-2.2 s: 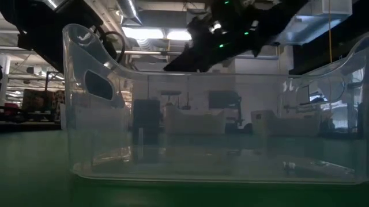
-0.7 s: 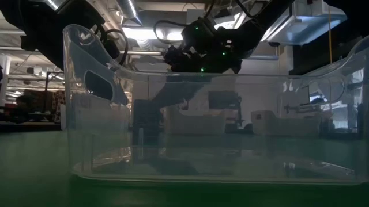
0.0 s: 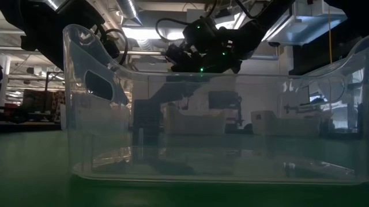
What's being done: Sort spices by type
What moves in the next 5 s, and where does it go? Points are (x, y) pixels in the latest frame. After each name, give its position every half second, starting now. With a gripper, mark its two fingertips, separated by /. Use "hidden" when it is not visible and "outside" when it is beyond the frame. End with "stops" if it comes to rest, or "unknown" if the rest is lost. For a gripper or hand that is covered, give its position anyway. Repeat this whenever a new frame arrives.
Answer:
dark rectangular spice tin: (146, 122) (150, 110) (181, 96) (212, 82) (243, 76) (269, 100) (273, 119) (273, 120) (273, 112) (274, 110) (272, 116)
robot's right gripper: (150, 110)/(152, 110) (154, 93)/(156, 94) (168, 72)/(169, 74) (201, 56)/(203, 56) (242, 66)/(246, 65) (266, 90)/(271, 88) (268, 101)/(274, 99) (269, 103)/(274, 101) (270, 97)/(276, 95) (276, 98)/(281, 96) (267, 109)/(272, 108)

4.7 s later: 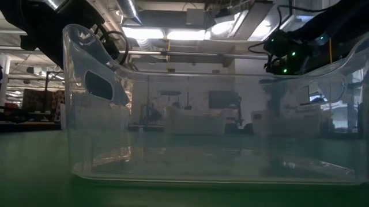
dark rectangular spice tin: (273, 112) (271, 119) (270, 122) stops
robot's left gripper: (124, 103)/(127, 101) (124, 103)/(128, 101) (124, 103)/(128, 101) (137, 88)/(140, 84) (103, 57)/(100, 43) (64, 34)/outside outside outside outside outside outside
robot's right gripper: (272, 101)/(278, 99) (267, 111)/(273, 109) (262, 104)/(272, 101) (240, 65)/(246, 66) (240, 40)/(237, 47) (239, 32)/(236, 43) (239, 49)/(236, 59) (240, 50)/(237, 61) (240, 51)/(237, 61) (240, 51)/(237, 62) (238, 49)/(236, 56)

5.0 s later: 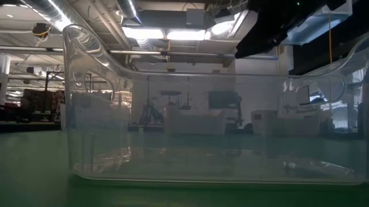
dark green spice tin: hidden (65, 79) (136, 100) (142, 115) (147, 122) stops
robot's left gripper: outside (84, 72)/(83, 71) (141, 90)/(142, 91) (153, 112)/(155, 112) (155, 112)/(158, 111) (159, 88)/(165, 84) (136, 75)/(140, 71) (118, 102)/(124, 99) (116, 112)/(122, 110) (121, 108)/(127, 105) (122, 108)/(127, 105)
robot's right gripper: (238, 49)/(236, 56) (241, 52)/(240, 60) (226, 66)/(225, 70) (211, 83)/(210, 86) (204, 82)/(204, 84) (203, 80)/(204, 84) (198, 74)/(200, 80) (178, 72)/(179, 79) (148, 101)/(153, 101) (147, 107)/(151, 106) (150, 112)/(152, 111)

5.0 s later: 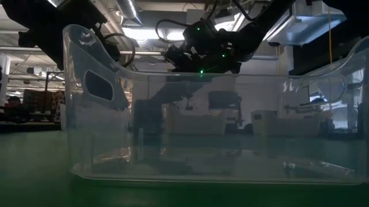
dark green spice tin: (148, 122) (146, 122) (146, 122) (168, 98) (224, 74) (265, 83) (277, 104) (279, 116) (281, 122) stops
robot's left gripper: (122, 108)/(127, 105) (122, 107)/(128, 105) (123, 107)/(128, 105) (123, 106)/(128, 104) (123, 105)/(128, 102) (123, 105)/(128, 102) (123, 105)/(128, 102) (123, 104)/(128, 102) (123, 104)/(128, 102) (124, 102)/(129, 100) (144, 48)/(144, 41)
robot's right gripper: (150, 112)/(152, 111) (153, 117)/(155, 116) (145, 115)/(148, 114) (156, 95)/(157, 95) (229, 50)/(232, 49) (266, 78)/(271, 76) (272, 97)/(278, 94) (276, 108)/(282, 106) (272, 110)/(284, 106) (259, 82)/(272, 80) (236, 61)/(242, 65)

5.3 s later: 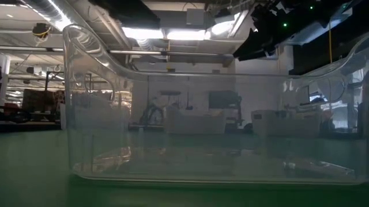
dark spice bottle: hidden hidden hidden hidden hidden hidden hidden (31, 83) (80, 78) (104, 84) (104, 104)
robot's left gripper: (160, 28)/(160, 23) (152, 17)/(151, 8) (61, 39)/(47, 31) (4, 60)/outside outside outside outside (31, 64)/(25, 59) (79, 58)/(83, 57) (106, 68)/(111, 71) (104, 88)/(108, 92)
robot's right gripper: (233, 56)/(239, 60) (234, 57)/(239, 60) (237, 67)/(243, 69) stops

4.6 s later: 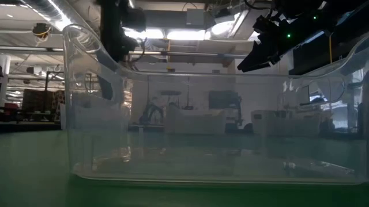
dark spice bottle: (105, 89) (104, 108) (103, 110) (103, 112) stops
robot's left gripper: (106, 72)/(110, 76) (105, 92)/(109, 95) (104, 95)/(109, 99) (109, 86)/(114, 89) (121, 51)/(128, 50) (122, 17)/(128, 13) (99, 33)/(102, 31) (85, 46)/(84, 46) (101, 41)/(98, 27) (9, 40)/(4, 14) outside

